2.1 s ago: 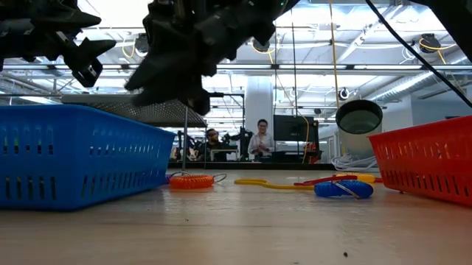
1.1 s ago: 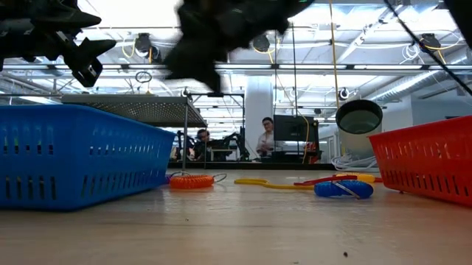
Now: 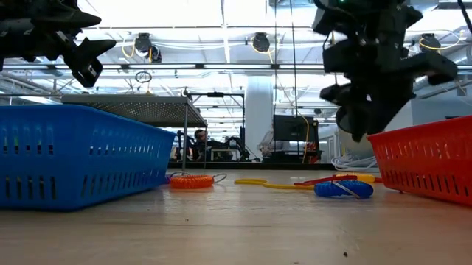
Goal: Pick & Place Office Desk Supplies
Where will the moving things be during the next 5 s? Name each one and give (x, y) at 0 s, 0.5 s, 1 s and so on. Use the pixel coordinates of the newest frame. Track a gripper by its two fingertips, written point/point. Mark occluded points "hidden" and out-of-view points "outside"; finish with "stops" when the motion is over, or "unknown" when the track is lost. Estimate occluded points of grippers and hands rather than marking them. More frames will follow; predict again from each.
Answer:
yellow coil keychain: (355, 178) (355, 178) (355, 178) (349, 177) (342, 176) (336, 175) hidden hidden hidden hidden hidden
robot's right gripper: (367, 146)/(356, 147) (358, 157)/(346, 156) (356, 158)/(348, 159) (362, 175)/(355, 175) (361, 189)/(354, 188) (342, 177)/(341, 177) (295, 87)/(295, 87) outside outside outside outside

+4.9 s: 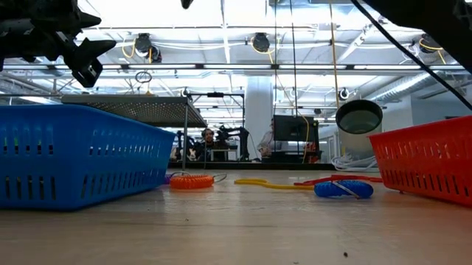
robot's right gripper: outside outside outside outside outside outside (3, 18)/(19, 31) (138, 48)/(140, 55) (265, 74)/(262, 81) (382, 14)/(359, 35) (377, 88)/(362, 99)

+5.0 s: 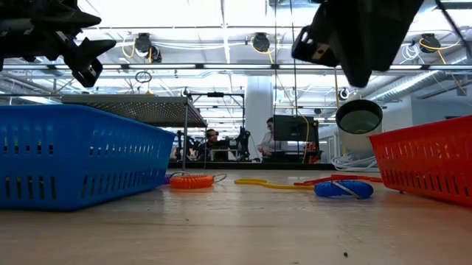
red lanyard: (329, 181) (329, 181) (329, 181) (329, 181) (329, 181) (329, 181) (329, 164) (354, 116) (420, 77) hidden hidden
robot's right gripper: (377, 88)/(362, 99) (389, 157)/(372, 161) (363, 176)/(352, 175) (354, 183)/(345, 181) (349, 184)/(342, 182) (347, 197)/(346, 197) (346, 170)/(346, 170) (351, 85)/(351, 85) (465, 6)/(465, 6) outside outside

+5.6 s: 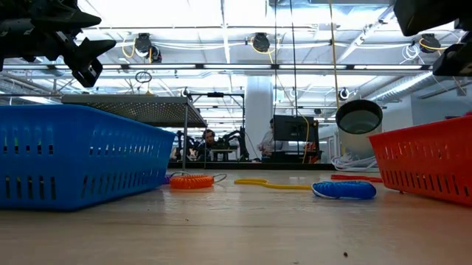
blue coil keychain: (344, 190) (344, 190) (344, 190) (344, 190) (344, 190) (344, 190) (344, 190) (344, 190) (342, 190) (333, 191) (299, 62)
robot's right gripper: outside outside outside outside/(419, 15) (415, 46)/(384, 58) (362, 131)/(344, 132) (361, 179)/(345, 177) (362, 194)/(347, 190) (360, 210)/(346, 205) (348, 208)/(347, 208) (309, 74)/(309, 74)

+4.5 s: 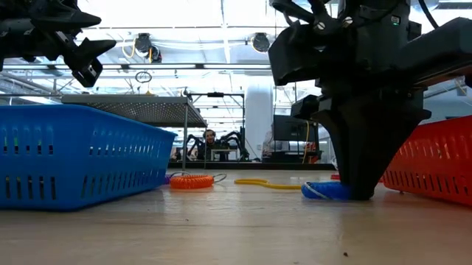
blue coil keychain: (333, 191) (299, 62) hidden hidden hidden hidden hidden hidden hidden hidden hidden
robot's right gripper: (348, 208)/(347, 208) (309, 74)/(309, 74) outside outside outside outside outside outside outside outside (35, 42)/(45, 48)

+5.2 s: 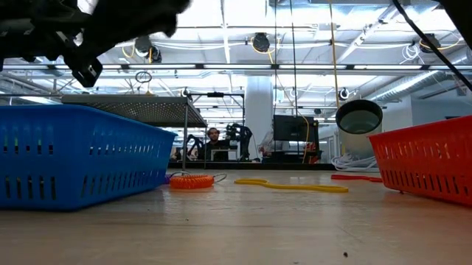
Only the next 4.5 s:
robot's right gripper: (96, 51)/(100, 55) (188, 96)/(184, 96) (241, 114)/(233, 114) (229, 116)/(225, 118) (218, 116)/(214, 119) (209, 146)/(206, 148) (209, 165)/(206, 166) (210, 182)/(206, 181) (212, 179)/(200, 176) (210, 180)/(197, 174)

